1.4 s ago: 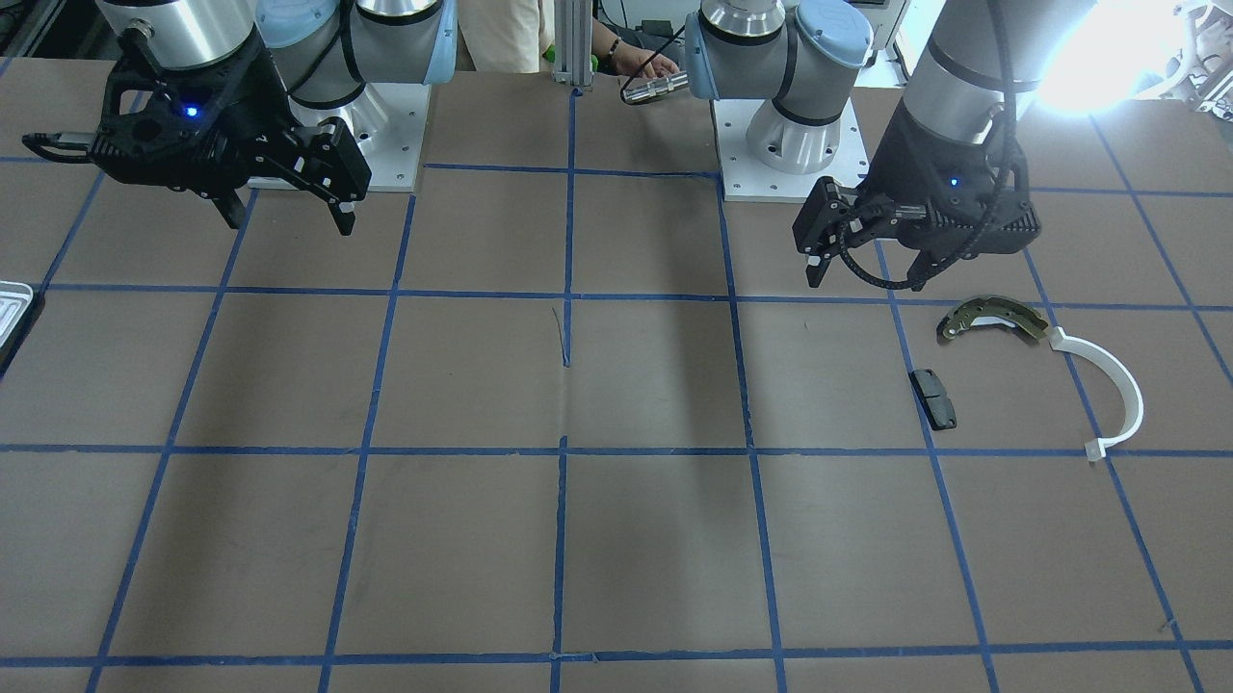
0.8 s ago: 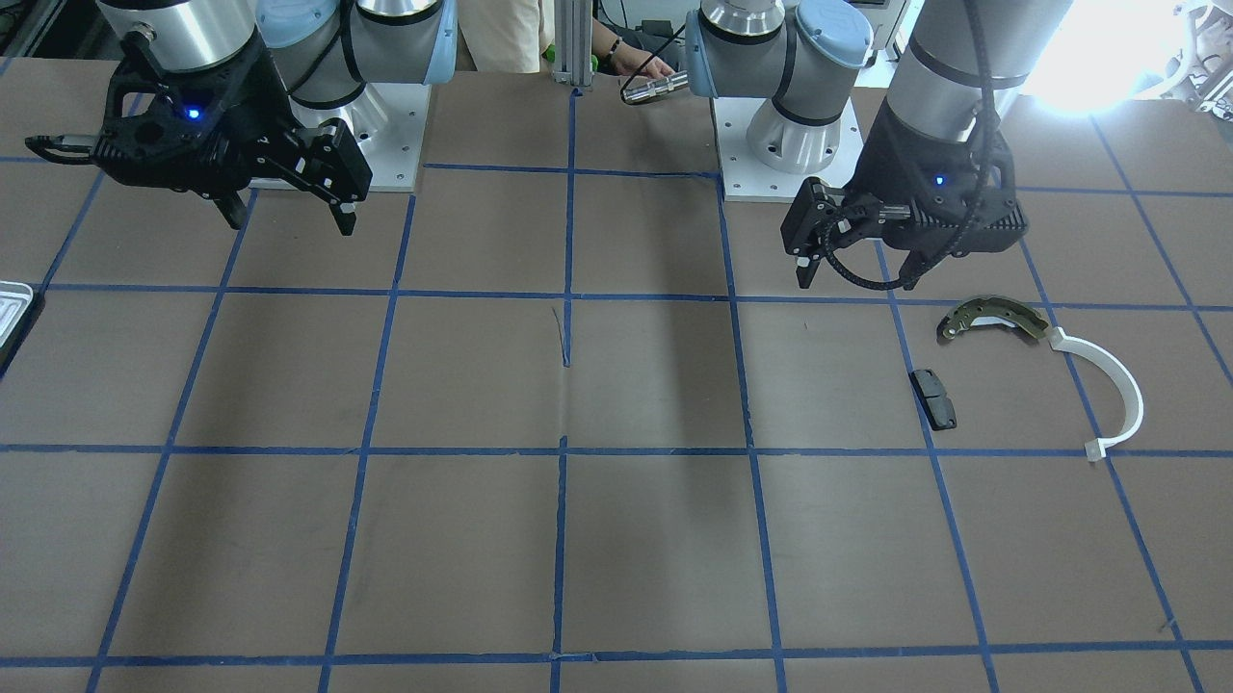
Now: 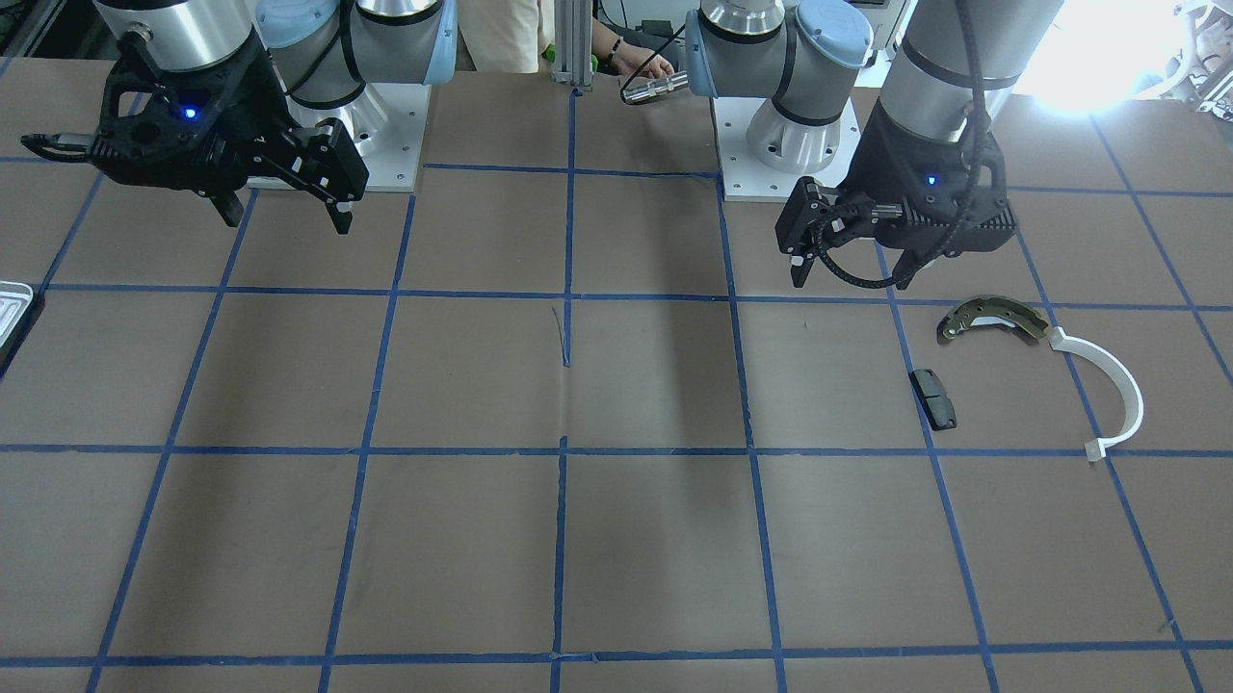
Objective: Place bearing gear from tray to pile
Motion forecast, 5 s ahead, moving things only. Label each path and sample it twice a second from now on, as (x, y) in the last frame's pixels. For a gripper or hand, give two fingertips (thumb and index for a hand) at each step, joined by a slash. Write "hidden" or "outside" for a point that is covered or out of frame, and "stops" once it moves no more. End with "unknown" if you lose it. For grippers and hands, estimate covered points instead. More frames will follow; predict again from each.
human hand: (659, 64)/(672, 75) (655, 63)/(667, 75) (652, 62)/(661, 75) (650, 58)/(655, 72) (651, 42)/(647, 62) (644, 38)/(642, 57) (633, 41)/(640, 56) (633, 36)/(650, 50) (626, 30)/(641, 46) (616, 27)/(624, 46) outside
robot's right gripper: (341, 227)/(240, 220) (276, 226)/(170, 213) (32, 199)/outside outside outside outside outside outside outside outside (195, 300)/(175, 302)

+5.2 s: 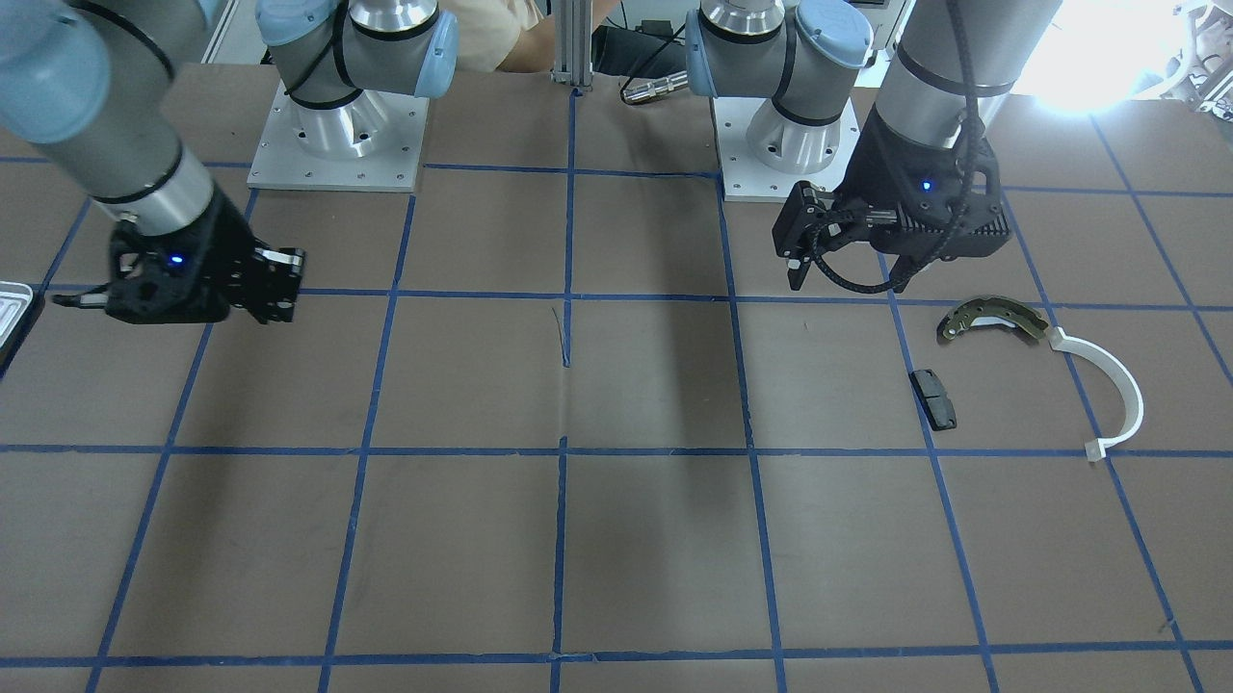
robot's left gripper: (887, 287)/(795, 285) (887, 288)/(795, 285) (886, 288)/(794, 286) (884, 285)/(792, 282) (822, 312)/(733, 311) (665, 356)/(587, 352) (607, 379)/(539, 370) (603, 394)/(539, 386) (593, 403)/(531, 397) (593, 408)/(537, 404) (576, 410)/(554, 408)
robot's right gripper: (295, 317)/(276, 317) (528, 387)/(512, 385) (591, 404)/(574, 402) (561, 405)/(494, 400) (288, 358)/(197, 363) outside outside outside outside outside outside

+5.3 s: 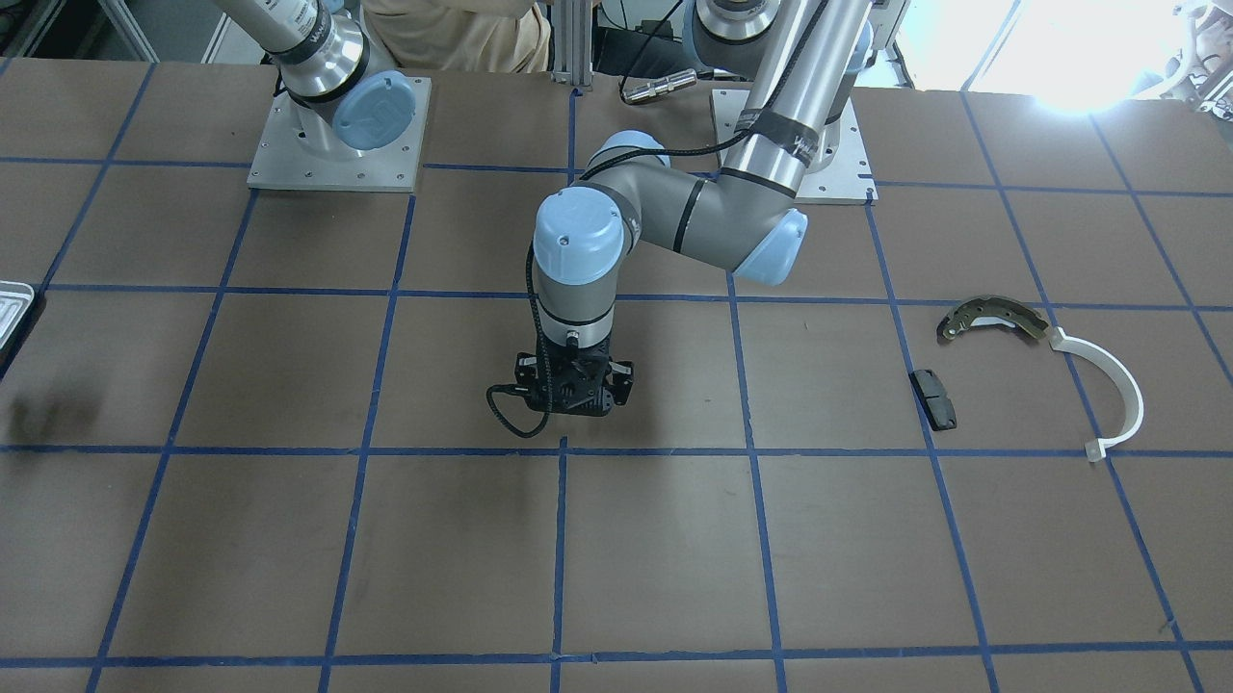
robot's left gripper: (584, 411)/(562, 409) (721, 416)/(697, 415) (869, 410)/(845, 409) (973, 407)/(950, 404) (1006, 411)/(985, 407) (1025, 423)/(986, 419) (983, 433)/(911, 432) (767, 440)/(692, 441) (653, 424)/(583, 417) (618, 424)/(552, 421) (613, 432)/(550, 432)
robot's right gripper: outside (55, 322)/(45, 330) (303, 341)/(292, 347) (511, 401)/(500, 403) (576, 414)/(547, 416) (543, 419)/(465, 419) (369, 332)/(269, 330) (324, 255)/(220, 249) (302, 240)/(196, 228) stops

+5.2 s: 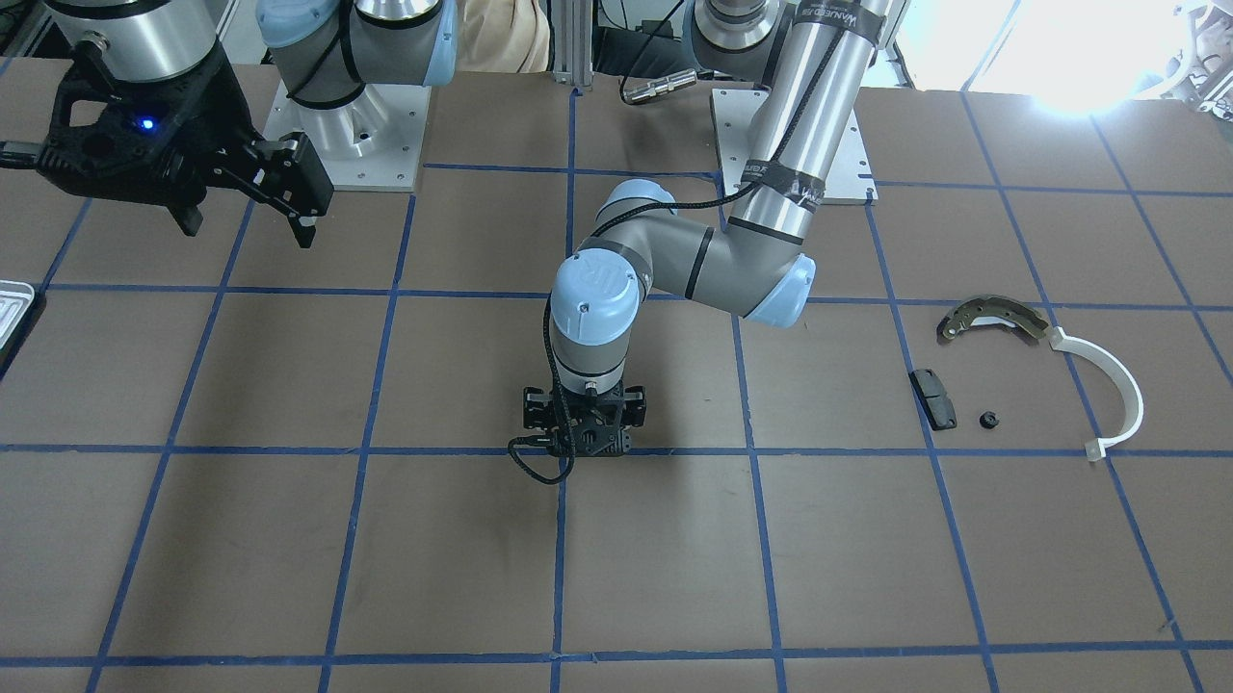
robot's left gripper: (612, 434)/(550, 435) (594, 438)/(566, 439) (602, 439)/(584, 440) (735, 447)/(716, 447) (919, 432)/(901, 431) (1028, 431)/(1011, 428) (1038, 440)/(1021, 437) (1044, 437)/(1006, 431) (1068, 431)/(1008, 422) (970, 375)/(887, 365) (871, 277)/(781, 267)

